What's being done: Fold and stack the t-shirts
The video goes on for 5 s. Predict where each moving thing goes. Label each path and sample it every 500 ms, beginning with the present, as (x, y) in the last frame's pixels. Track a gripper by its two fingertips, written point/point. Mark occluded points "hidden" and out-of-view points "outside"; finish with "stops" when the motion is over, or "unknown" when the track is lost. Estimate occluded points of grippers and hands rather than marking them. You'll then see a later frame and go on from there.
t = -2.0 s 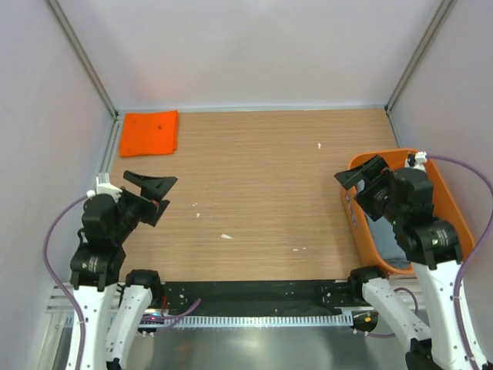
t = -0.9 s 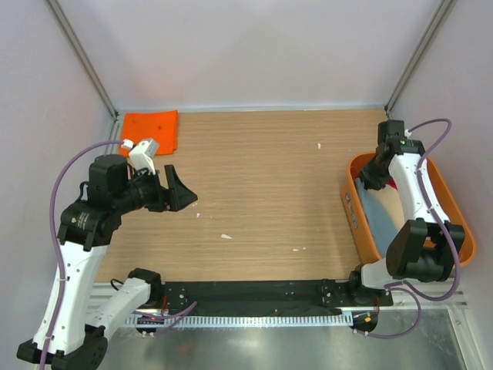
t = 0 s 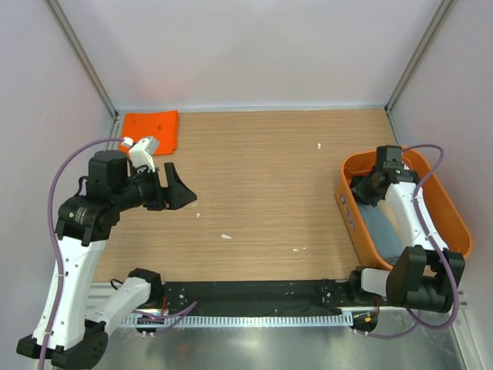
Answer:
blue-grey t-shirt: (381, 224) (343, 196) (306, 168) (263, 189) (250, 199) (250, 199) (251, 199) (267, 206) (300, 227) (301, 236) (287, 235)
orange plastic basket: (403, 210) (403, 210) (403, 210) (405, 209) (415, 208) stops
robot's left gripper: (177, 196)/(196, 195) (178, 191)/(196, 189) (172, 202)/(190, 193) (188, 211)/(205, 201) (211, 219)/(233, 216) (211, 228)/(231, 228) (220, 226)/(224, 227) (238, 225)/(238, 225) (187, 216)/(211, 213) (243, 228)/(264, 232) (271, 222)/(272, 222)
robot's right gripper: (355, 197)/(356, 199) (427, 126)/(427, 126) (328, 95)/(329, 97) (319, 194)/(334, 203) (336, 194)/(352, 202) (281, 199)/(295, 203) (275, 211)/(281, 212) (292, 203)/(292, 203) (234, 168)/(245, 170) (300, 233)/(315, 237) (310, 246)/(326, 251)

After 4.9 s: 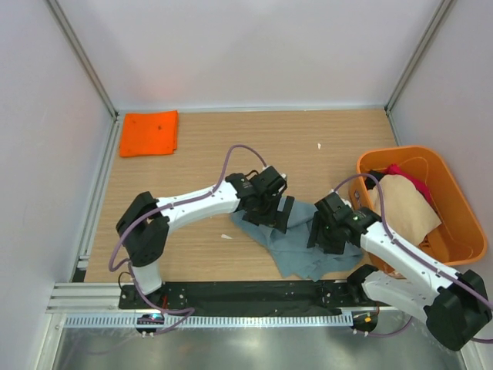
blue-grey t-shirt: (298, 237) (257, 229) (233, 224) (233, 224) (233, 224) (233, 224) (233, 224) (240, 207) (253, 178) (264, 153) (261, 162)
robot's left gripper: (261, 225)/(285, 230) (218, 196)/(219, 196) (196, 196)/(207, 198) (234, 203)/(244, 206) (264, 224)/(272, 228) (266, 225)/(271, 228) (267, 225)/(269, 226) (268, 214)/(268, 214) (238, 115)/(238, 115) (163, 126)/(163, 126) (200, 143)/(200, 143)
robot's right gripper: (309, 246)/(324, 251) (310, 245)/(326, 250) (295, 232)/(309, 237) (288, 222)/(295, 226) (295, 220)/(300, 224) (294, 222)/(299, 225) (292, 220)/(297, 223) (296, 213)/(296, 213) (346, 72)/(346, 72) (375, 52)/(375, 52) (394, 8)/(394, 8)

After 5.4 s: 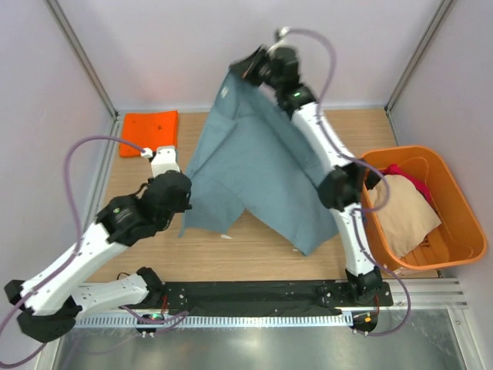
blue-grey t-shirt: (258, 168) (243, 208) (241, 209) (241, 209) (241, 209) (238, 208) (231, 204) (230, 203) (230, 203) (231, 200) (232, 197)
robot's left gripper: (183, 191)/(183, 191) (152, 214)/(180, 202) (178, 205)/(205, 198) (153, 217)/(176, 202) (165, 227)/(178, 218) (171, 213)/(171, 213) (162, 196)/(164, 194) (161, 225)/(175, 216) (159, 222)/(172, 211) (171, 213)/(184, 205) (168, 223)/(178, 214)
robot's right gripper: (229, 68)/(230, 68) (250, 147)/(263, 151) (299, 227)/(313, 233) (307, 241)/(318, 248) (309, 247)/(317, 252) (316, 241)/(316, 241) (273, 170)/(280, 173) (286, 199)/(295, 203) (301, 211)/(307, 214) (300, 165)/(314, 170) (290, 183)/(293, 186)

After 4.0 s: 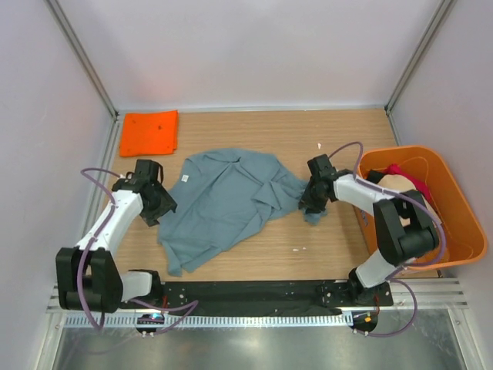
blue-grey t-shirt: (230, 203) (231, 200) (232, 196) (233, 193) (233, 193) (233, 193) (232, 192) (232, 191) (234, 191) (239, 190) (244, 189)
robot's left gripper: (160, 222)/(173, 211) (172, 212)/(184, 204) (169, 226)/(179, 216) (170, 229)/(180, 219) (169, 229)/(180, 219) (170, 226)/(181, 216) (171, 225)/(182, 216) (173, 226)/(184, 217) (188, 230)/(199, 221) (191, 202)/(203, 194) (185, 230)/(201, 225)
robot's right gripper: (301, 207)/(307, 211) (300, 164)/(314, 169) (288, 185)/(292, 187) (281, 172)/(283, 176) (281, 169)/(282, 174) (283, 174)/(284, 180) (281, 174)/(282, 179) (287, 177)/(287, 177) (314, 219)/(314, 219) (311, 222)/(311, 222) (306, 223)/(306, 223)

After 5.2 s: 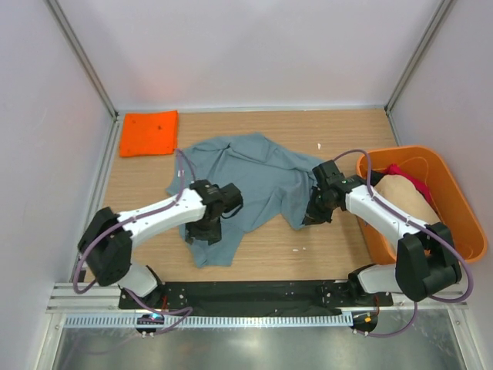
blue-grey t-shirt: (245, 189) (245, 189) (245, 189) (246, 189) (247, 187) (246, 178) (239, 163) (177, 222) (237, 251) (256, 188) (228, 168)
robot's left gripper: (193, 243)/(208, 242) (206, 244)/(218, 246) (206, 253)/(215, 254) (202, 257)/(210, 257) (202, 256)/(202, 256) (178, 172)/(178, 172) (119, 120)/(119, 120) outside (85, 114)/(85, 114) (187, 83)/(187, 83) (36, 83)/(36, 83)
robot's right gripper: (305, 223)/(305, 223) (307, 225)/(307, 225) (307, 225)/(307, 225) (308, 225)/(308, 225) (310, 227)/(310, 227) (321, 182)/(321, 182) (350, 128)/(350, 128) (398, 166)/(398, 166) (374, 164)/(374, 164) (345, 109)/(345, 109) (420, 151)/(420, 151)

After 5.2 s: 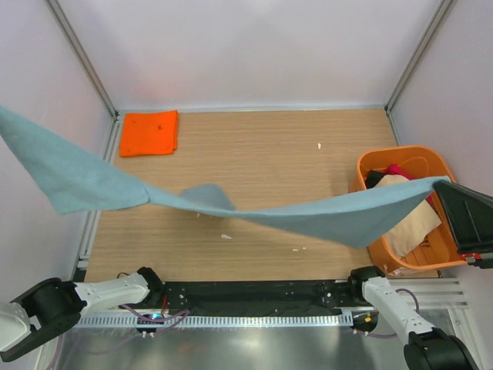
blue-grey t-shirt: (208, 194) (239, 216) (214, 180) (189, 143) (231, 210) (241, 219) (239, 212) (239, 205) (237, 195) (213, 143) (217, 196)
robot's left gripper: outside (180, 41)/(180, 41) (159, 23)/(159, 23) outside (117, 26)/(117, 26) (189, 127)/(189, 127) (187, 111)/(187, 111) (172, 104)/(172, 104) (160, 90)/(160, 90) (83, 38)/(83, 38) outside
robot's right gripper: (438, 169)/(438, 169) (334, 100)/(334, 100) (333, 77)/(333, 77) (432, 103)/(432, 103) (358, 88)/(358, 88) (309, 136)/(309, 136) (317, 127)/(317, 127) (316, 108)/(316, 108) (331, 106)/(331, 106) (375, 69)/(375, 69) (447, 120)/(447, 120)

